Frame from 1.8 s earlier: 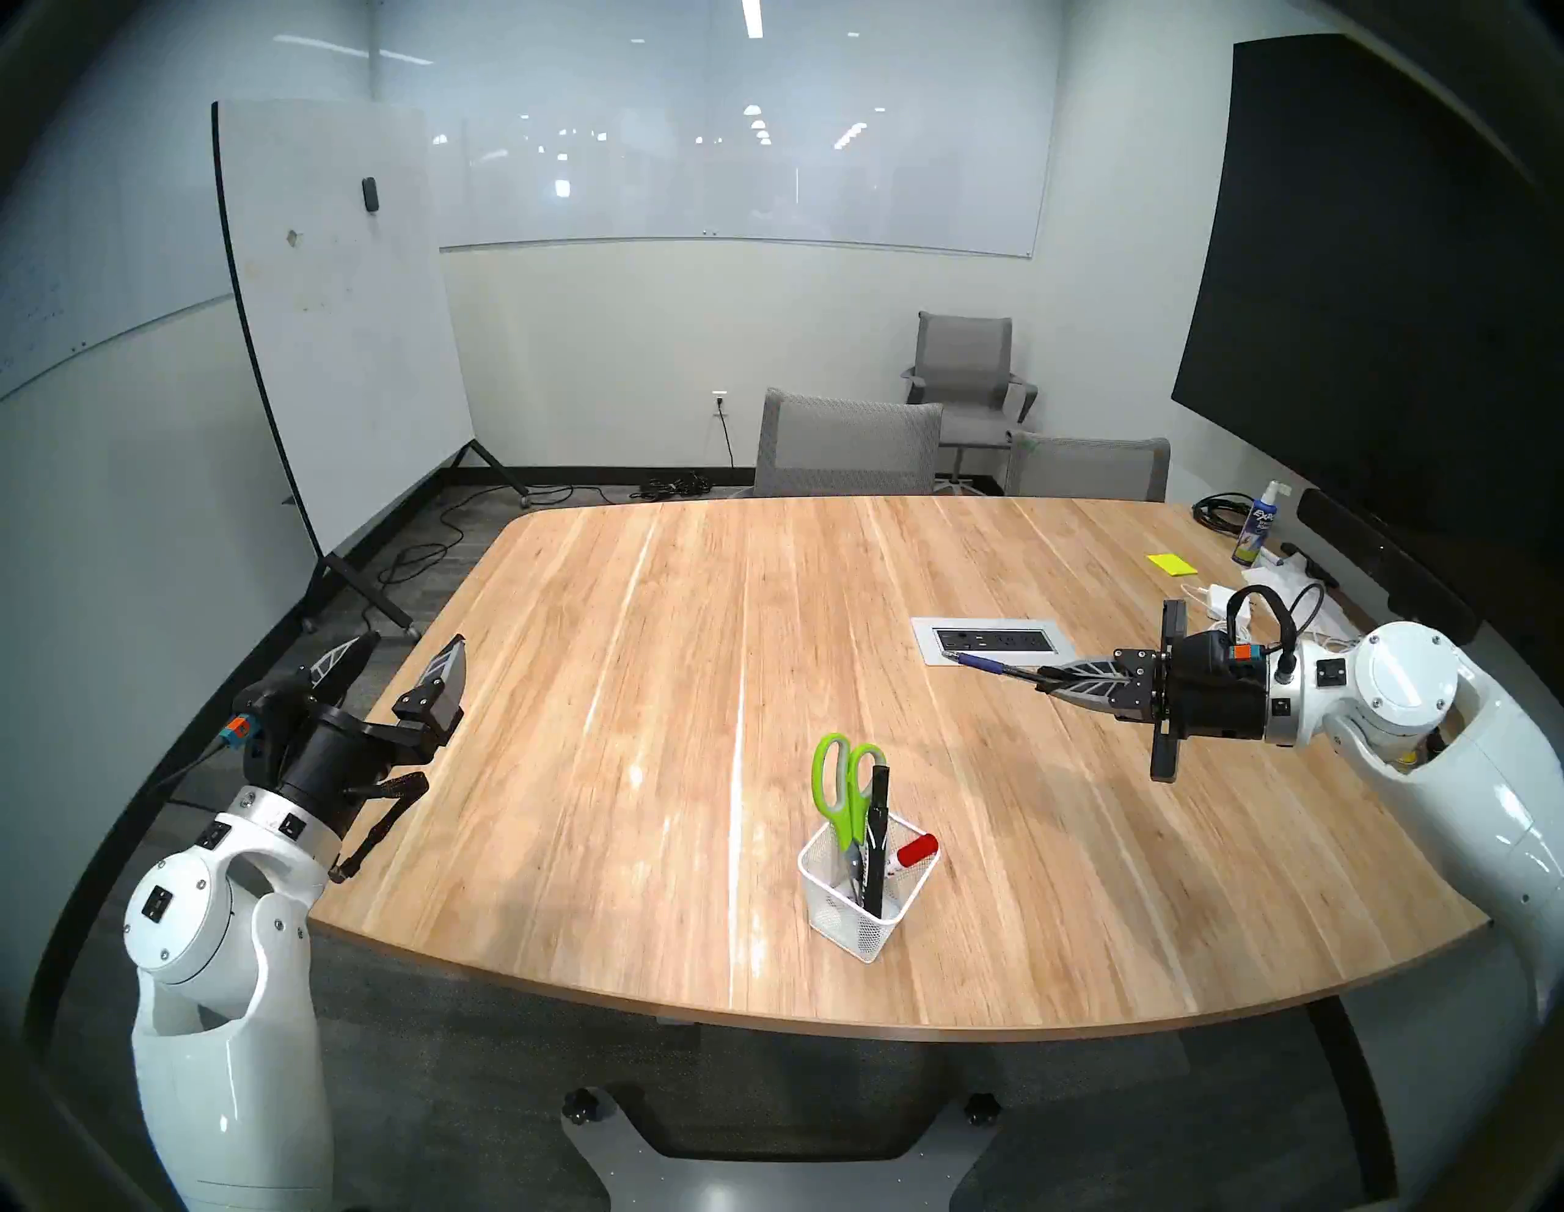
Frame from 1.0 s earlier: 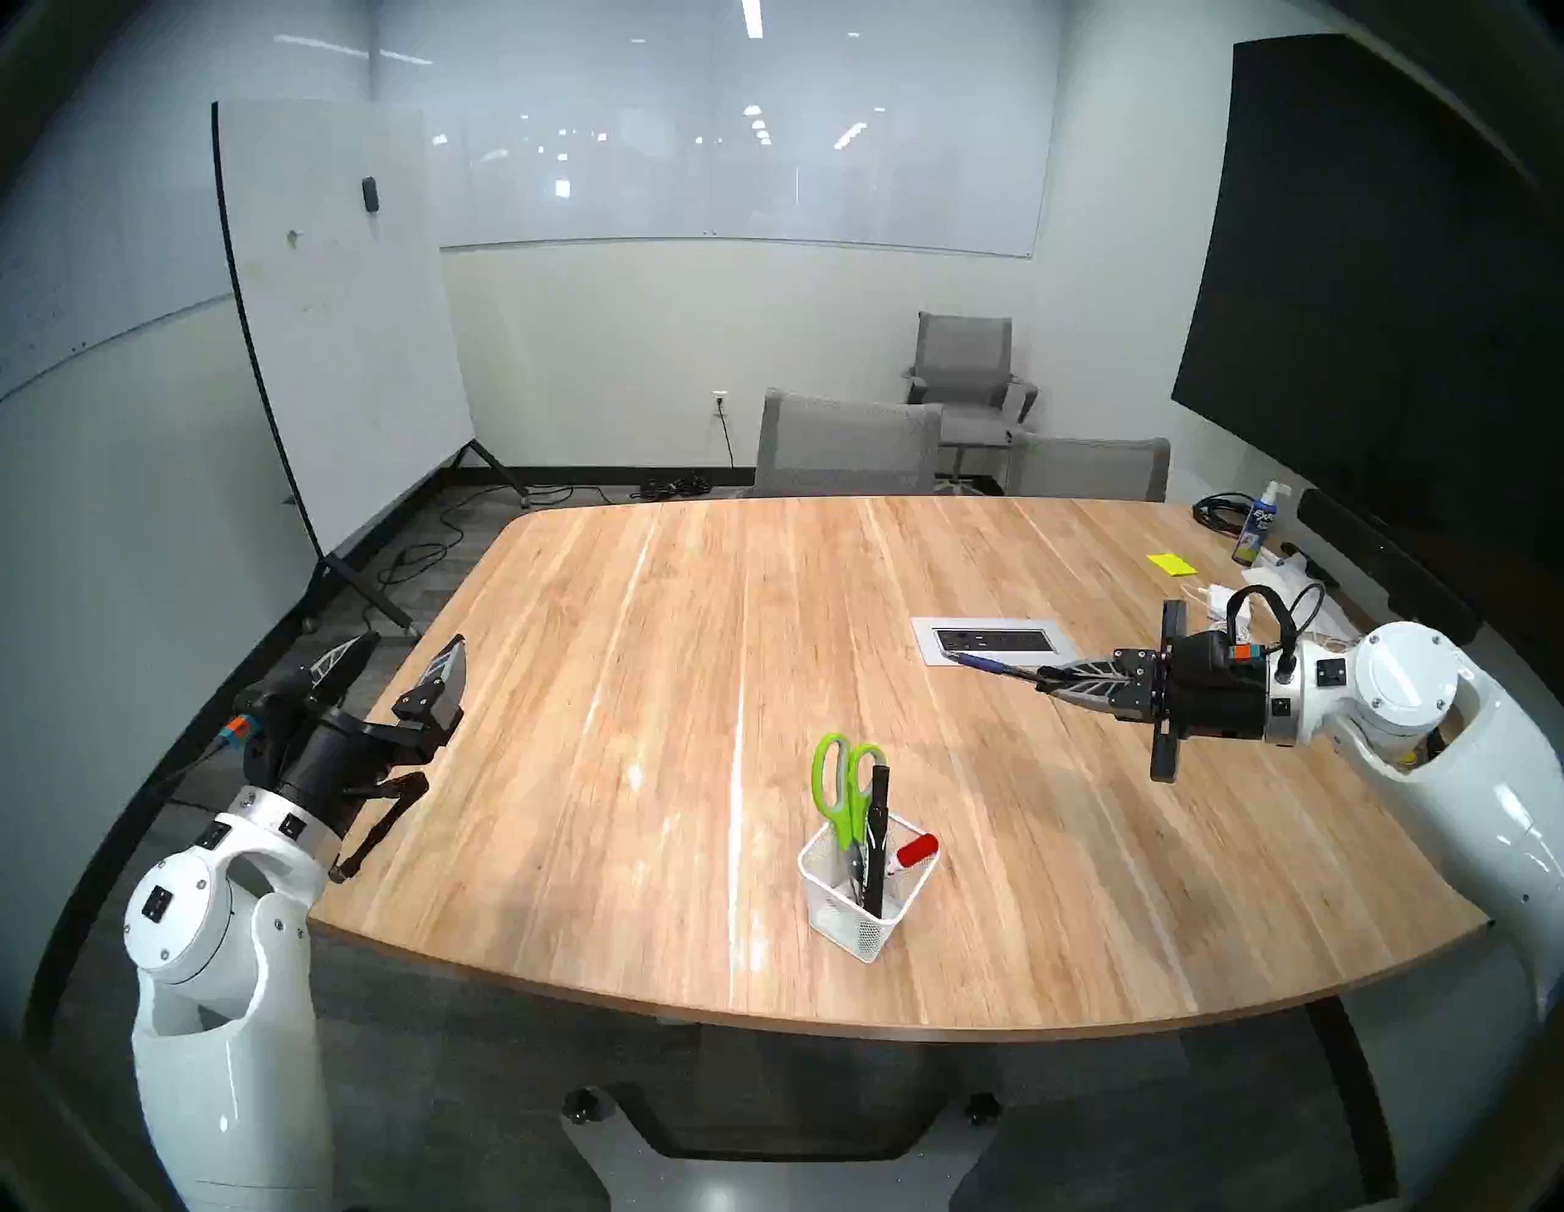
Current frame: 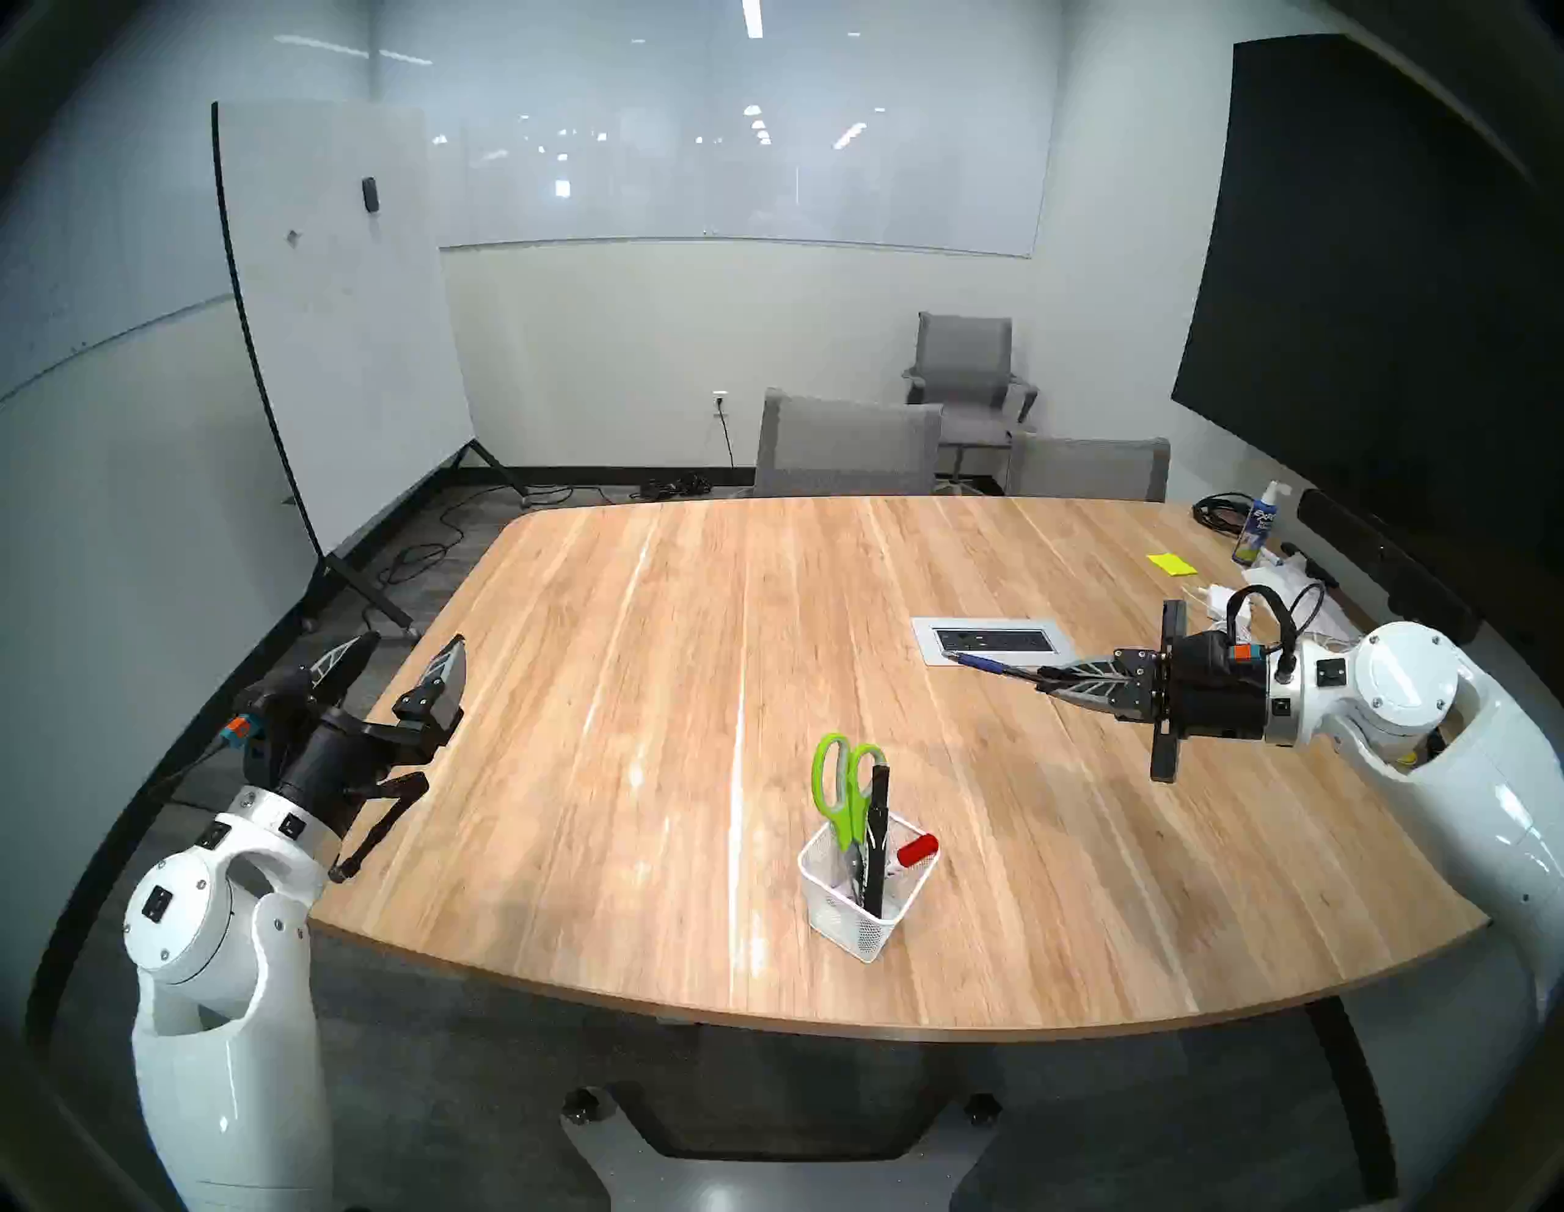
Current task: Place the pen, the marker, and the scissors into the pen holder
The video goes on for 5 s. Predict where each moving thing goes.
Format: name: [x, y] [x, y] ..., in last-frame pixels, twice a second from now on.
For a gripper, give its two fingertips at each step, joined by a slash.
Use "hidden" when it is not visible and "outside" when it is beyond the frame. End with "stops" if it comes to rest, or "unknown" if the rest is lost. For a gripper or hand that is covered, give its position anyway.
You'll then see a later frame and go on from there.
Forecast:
blue pen: [1000, 667] [1000, 667] [1001, 671] [1004, 681] [1008, 690] [1020, 701] [1031, 717] [1021, 741] [1014, 762] [999, 783] [974, 797]
robot's right gripper: [1047, 679]/[1047, 682] [1047, 679]/[1047, 682] [1046, 681]/[1046, 684] [1056, 697]/[1056, 700] [1063, 695]/[1063, 698] [1071, 688]/[1071, 691] [1086, 713]/[1087, 716] [1078, 732]/[1079, 735] [1070, 751]/[1071, 754] [1055, 776]/[1056, 779] [1027, 787]/[1028, 791]

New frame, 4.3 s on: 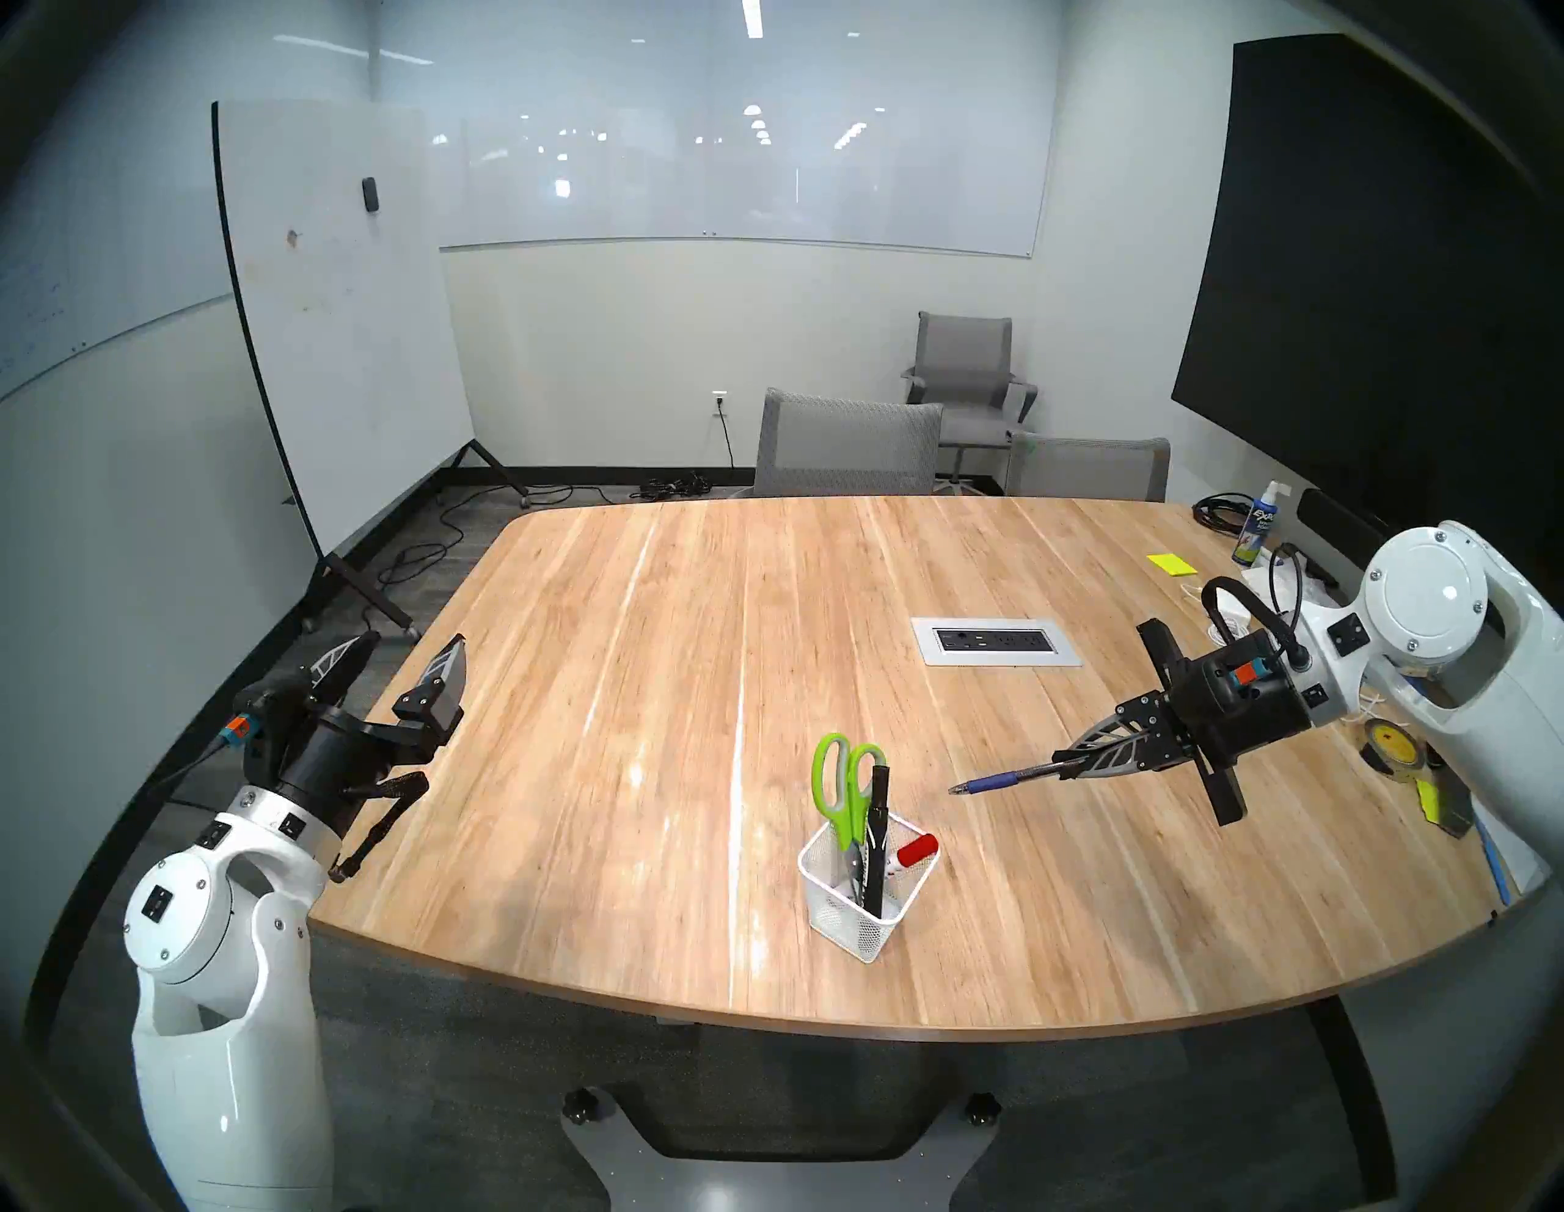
blue pen: [1009, 777] [984, 791] [958, 806] [934, 809] [909, 809] [892, 809] [887, 811] [883, 826] [888, 832] [877, 848] [867, 860]
robot's right gripper: [1067, 762]/[1068, 766] [1035, 787]/[1037, 791] [1012, 788]/[1013, 791] [981, 788]/[983, 791] [955, 784]/[956, 787] [943, 776]/[945, 779] [935, 779]/[937, 781] [929, 790]/[931, 793] [933, 796]/[936, 799] [924, 805]/[926, 807] [906, 824]/[909, 826]

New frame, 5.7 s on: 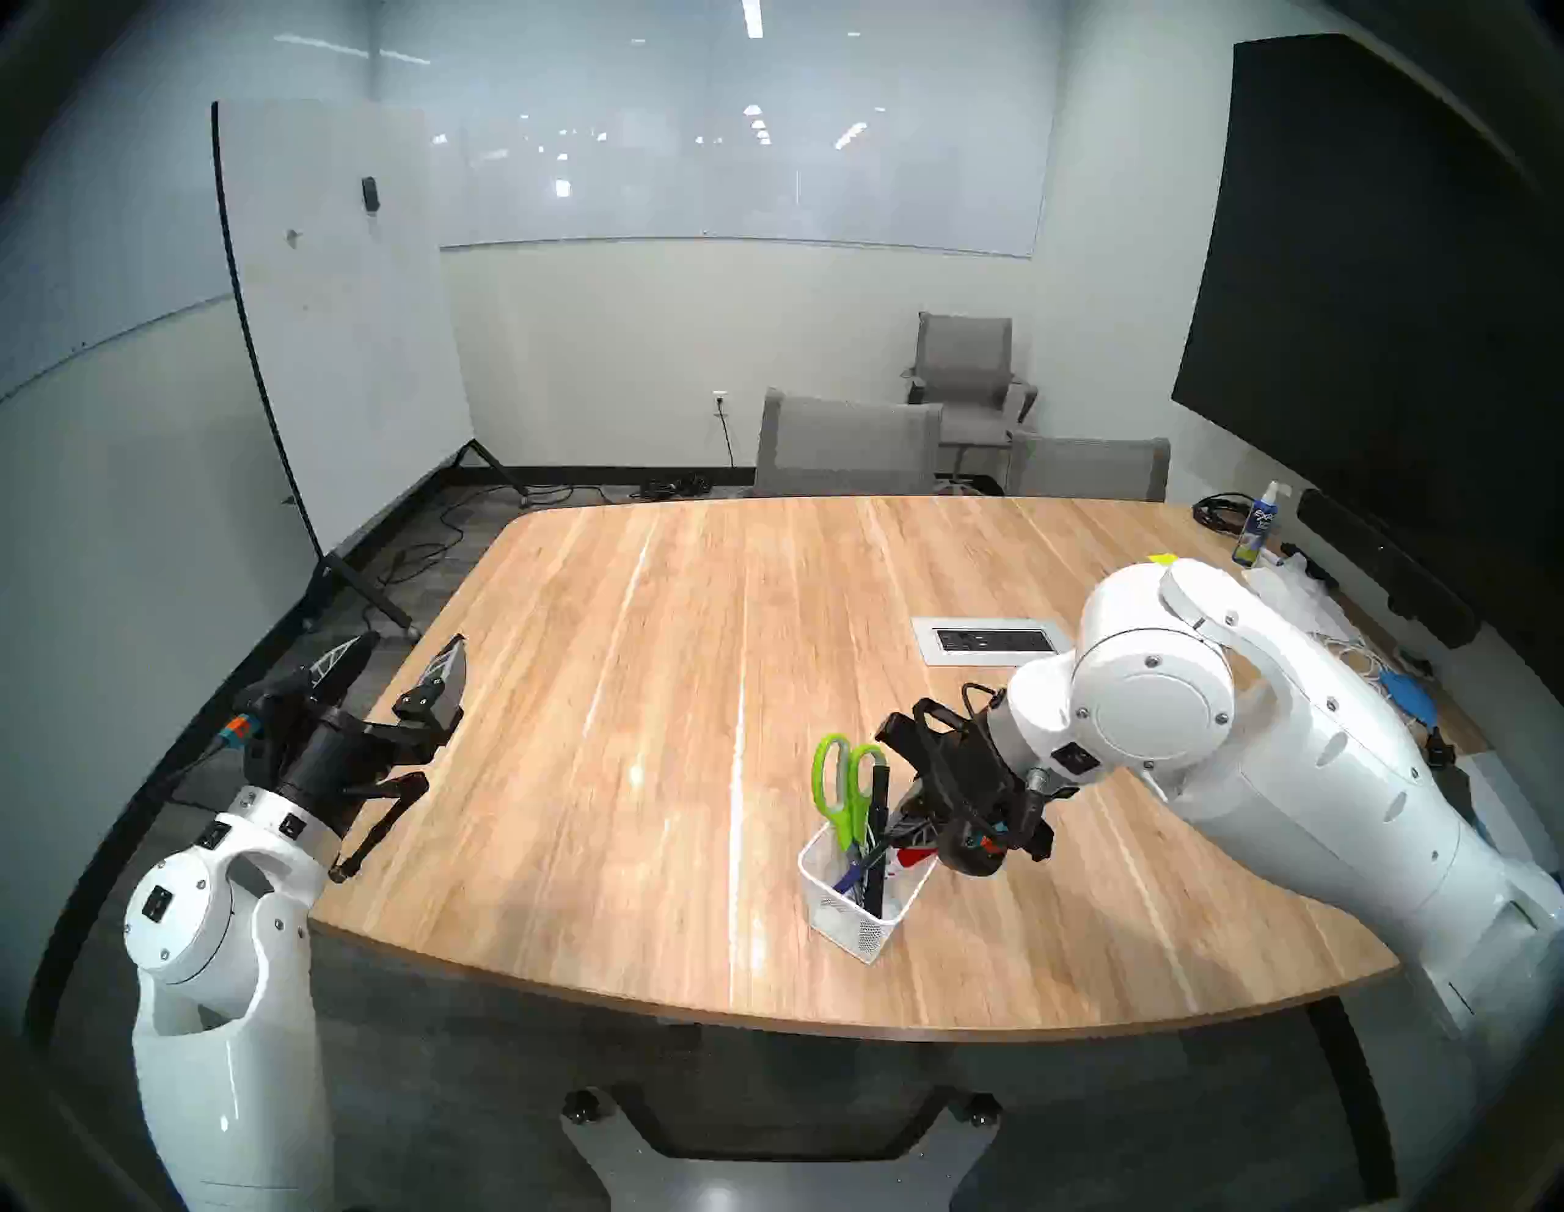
blue pen: [863, 867] [863, 872] [876, 869] [883, 902] stops
robot's right gripper: [892, 832]/[895, 834] [887, 843]/[890, 845] [882, 838]/[889, 842] [852, 789]/[921, 845] [851, 762]/[917, 821] [855, 748]/[919, 806] [904, 681]/[948, 737] [959, 646]/[960, 649] [985, 616]/[985, 619] [1004, 613]/[1004, 616] [1027, 640]/[1026, 642]

